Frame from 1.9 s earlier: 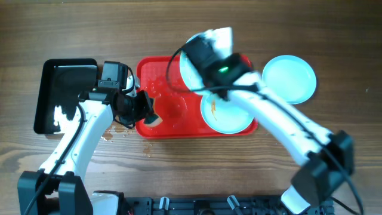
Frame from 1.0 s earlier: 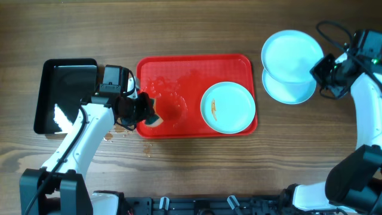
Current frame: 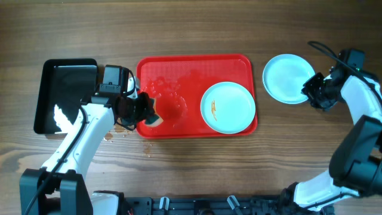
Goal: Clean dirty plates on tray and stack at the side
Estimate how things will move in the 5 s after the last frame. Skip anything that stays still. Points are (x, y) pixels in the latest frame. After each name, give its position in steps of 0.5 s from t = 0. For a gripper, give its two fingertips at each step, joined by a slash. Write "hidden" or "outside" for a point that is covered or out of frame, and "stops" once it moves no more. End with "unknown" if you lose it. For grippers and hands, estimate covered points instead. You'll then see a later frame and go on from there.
light blue plate: (228, 107) (228, 107) (228, 107) (227, 105) (225, 102) (222, 102) (218, 103) (203, 106) (188, 109) (183, 109) (183, 109)
green and orange sponge: (152, 113) (152, 113) (152, 113) (152, 113) (152, 113) (152, 113) (154, 113) (162, 111) (171, 110) (174, 109) (181, 111)
robot's left gripper: (153, 111)/(153, 110) (153, 110)/(153, 110) (153, 110)/(153, 110) (153, 110)/(153, 110) (153, 110)/(153, 110) (153, 110)/(153, 110) (153, 110)/(153, 110) (154, 109)/(154, 109) (173, 105)/(173, 105) (177, 105)/(177, 105) (189, 109)/(189, 109)
robot's right gripper: (303, 93)/(308, 99) (266, 71)/(289, 84) (249, 95)/(262, 96) (254, 101)/(257, 101) (250, 103)/(252, 103) (245, 101)/(250, 101) (245, 102)/(250, 102) (234, 101)/(234, 101) (209, 107)/(210, 107) stops

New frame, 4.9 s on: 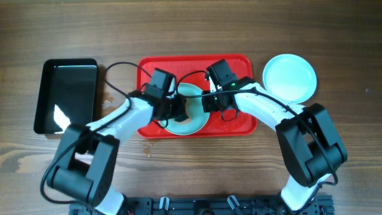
green and orange sponge: (181, 111) (181, 112) (165, 109) (176, 109) (185, 105) (170, 105) (166, 116) (180, 113) (184, 110) (171, 106) (159, 103)
robot's left gripper: (185, 109)/(185, 109) (184, 110)/(184, 110) (163, 106)/(163, 106) (178, 101)/(178, 101) (187, 102)/(187, 102) (169, 101)/(169, 101) (166, 115)/(167, 115) (191, 106)/(191, 106) (179, 111)/(180, 111) (161, 110)/(161, 110) (145, 96)/(145, 96)

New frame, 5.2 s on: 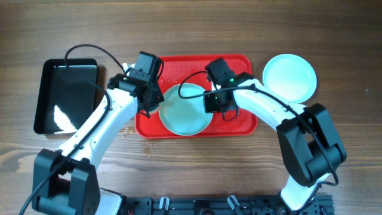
light blue plate: (186, 109) (209, 74) hidden hidden (213, 53) (212, 63) (228, 59) (249, 58) (270, 67) (291, 76) (290, 78)
green and orange sponge: (153, 102) (157, 107) (158, 109) (158, 109) (158, 109) (158, 109) (159, 108) (159, 108) (159, 108) (159, 108) (160, 104)
robot's left gripper: (150, 98)/(150, 98) (156, 105)/(156, 105) (157, 104)/(157, 104) (157, 104)/(157, 104) (157, 104)/(157, 104) (157, 104)/(157, 104) (157, 103)/(157, 103) (157, 103)/(157, 103) (157, 103)/(157, 103) (157, 103)/(157, 103) (158, 99)/(158, 99)
robot's right gripper: (212, 107)/(213, 107) (236, 57)/(237, 57) (230, 42)/(231, 42) (228, 41)/(229, 41) (230, 40)/(230, 40) (234, 58)/(234, 58) (242, 65)/(242, 65) (326, 59)/(326, 59) (316, 82)/(316, 82) (312, 79)/(324, 92) (276, 63)/(292, 81)

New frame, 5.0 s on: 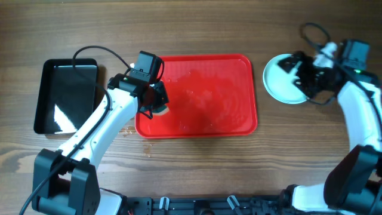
green and orange sponge: (160, 104) (113, 85) (72, 89) (67, 113) (67, 113) (65, 111) (64, 110) stops
robot's left gripper: (158, 99)/(158, 99) (107, 78)/(107, 78) (62, 84)/(62, 84) (64, 98)/(77, 81) (74, 100)/(88, 78) (82, 107)/(97, 81) stops
robot's right gripper: (276, 63)/(292, 81) (211, 89)/(234, 92) (186, 107)/(210, 105) (185, 109)/(209, 107) (185, 109)/(210, 109) (192, 115)/(217, 115) (204, 134)/(232, 130) (204, 134)/(232, 130) (204, 134)/(232, 130) (208, 124)/(236, 119) (228, 124)/(256, 120)

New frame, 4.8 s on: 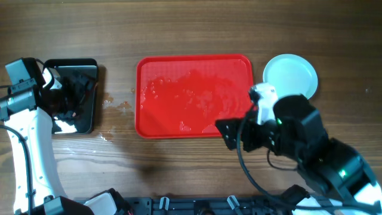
robot's left gripper: (83, 107)/(97, 81) (83, 107)/(97, 81) (83, 107)/(97, 81) (83, 107)/(97, 81) (83, 107)/(97, 81) (83, 107)/(97, 81) (83, 107)/(97, 81) (83, 107)/(97, 81) (83, 107)/(97, 81) (77, 113)/(93, 87) (93, 123)/(115, 104)
robot's right gripper: (217, 122)/(246, 113) (240, 112)/(265, 108) (248, 114)/(270, 107) (264, 110)/(287, 107) (272, 109)/(299, 109) (279, 109)/(311, 109) stops

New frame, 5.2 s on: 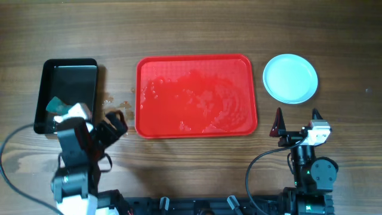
robot's left gripper: (97, 129)/(120, 113) (102, 129)/(125, 118) (103, 127)/(129, 120) (103, 125)/(131, 122) (98, 113)/(127, 113) (95, 112)/(122, 109) (97, 117)/(124, 112) (98, 116)/(127, 113) stops

